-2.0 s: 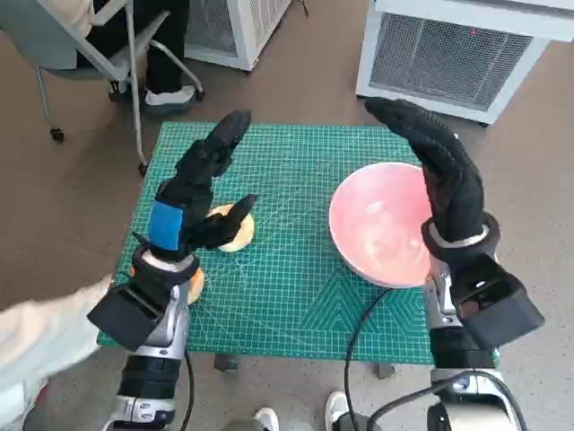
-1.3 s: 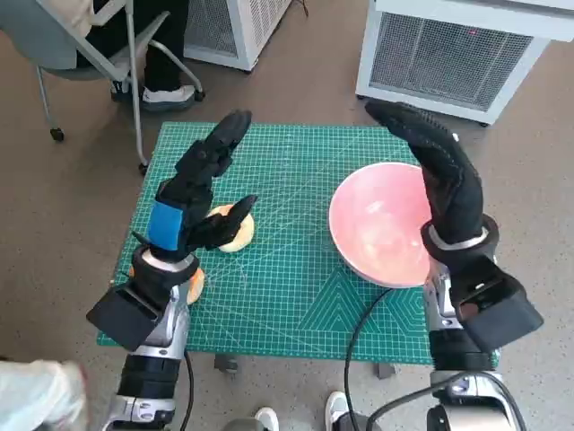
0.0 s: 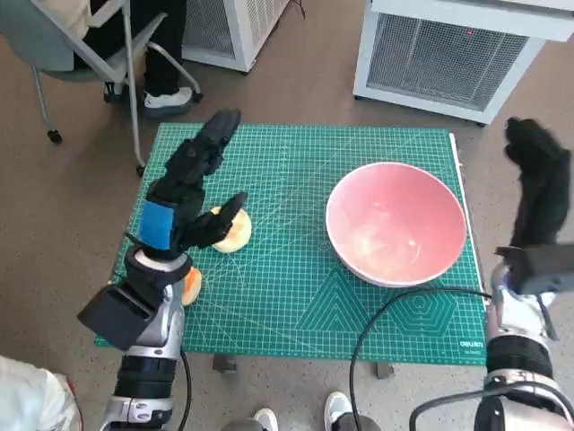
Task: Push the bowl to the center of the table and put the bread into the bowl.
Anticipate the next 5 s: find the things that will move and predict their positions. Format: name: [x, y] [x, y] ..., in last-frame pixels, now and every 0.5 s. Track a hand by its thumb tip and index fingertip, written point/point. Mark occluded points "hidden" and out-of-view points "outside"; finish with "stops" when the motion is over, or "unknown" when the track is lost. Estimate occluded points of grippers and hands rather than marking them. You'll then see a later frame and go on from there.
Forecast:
pink bowl: [399, 225] [399, 225] [396, 223] [377, 218] [353, 215] [331, 217] stops
left robot hand: [244, 194]/[237, 111] [239, 192]/[230, 111] [235, 193]/[226, 111] [230, 194]/[221, 114] [223, 198]/[213, 118] [216, 203]/[204, 124] [176, 228]/[170, 154] [144, 247]/[156, 174] [151, 284]/[176, 217] [159, 296]/[192, 237] [157, 297]/[200, 248]
right robot hand: [561, 154]/[513, 123] [535, 172]/[491, 162] [498, 177]/[459, 172] [468, 170]/[431, 167] [445, 156]/[408, 155] [422, 143]/[386, 144] [438, 119]/[396, 112] [427, 110]/[383, 73] [425, 130]/[374, 87] [425, 136]/[373, 93] [426, 138]/[374, 95]

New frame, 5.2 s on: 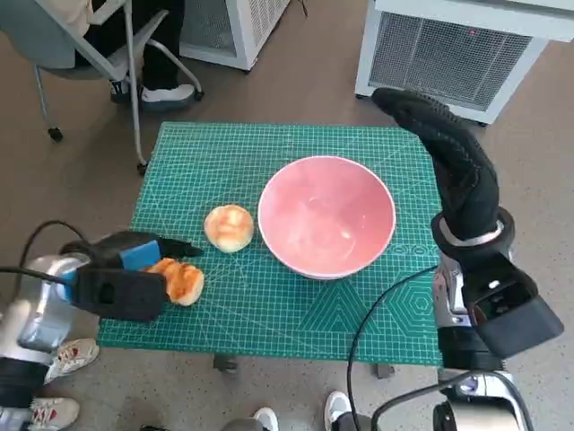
long ridged bread: [168, 277] [166, 277] [165, 263] [178, 210] [239, 169] [287, 171] [313, 189] [325, 200] stops
left robot hand: [156, 297]/[202, 252] [156, 296]/[198, 264] [162, 286]/[196, 250] [175, 235]/[210, 195] [233, 196]/[271, 153] [277, 195]/[319, 158] [288, 201]/[336, 164] [275, 203]/[321, 160] [248, 204]/[289, 154] [221, 204]/[256, 147] [212, 210]/[242, 153]
right robot hand: [426, 138]/[375, 95] [428, 140]/[378, 97] [428, 139]/[378, 96] [428, 139]/[378, 96] [429, 139]/[379, 96] [432, 143]/[382, 100] [435, 147]/[385, 105] stops

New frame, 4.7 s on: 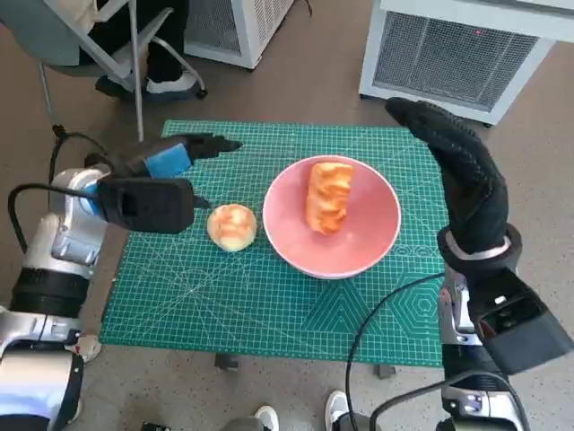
round bread bun: [229, 227] [230, 227] [232, 227] [234, 226] [227, 220] [221, 214] [239, 193] [274, 161] [295, 190] [313, 234] [347, 241]
left robot hand: [209, 205]/[240, 145] [214, 215]/[244, 161] [219, 226]/[247, 177] [224, 236]/[250, 193] [217, 230]/[242, 191] [211, 224]/[234, 189] [227, 205]/[253, 169] [258, 178]/[290, 136] [275, 188]/[317, 151] [287, 207]/[341, 178] [300, 214]/[348, 165]

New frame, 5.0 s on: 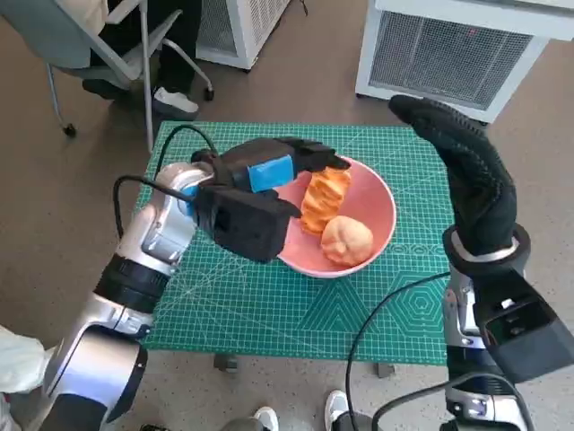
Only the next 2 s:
left robot hand: [300, 214]/[348, 165] [296, 184]/[335, 110] [274, 153]/[266, 55] [266, 160]/[260, 70] [261, 164]/[257, 79]
right robot hand: [440, 146]/[392, 103] [442, 141]/[396, 96] [434, 120]/[390, 75] [427, 115]/[381, 70] [422, 111]/[376, 66]

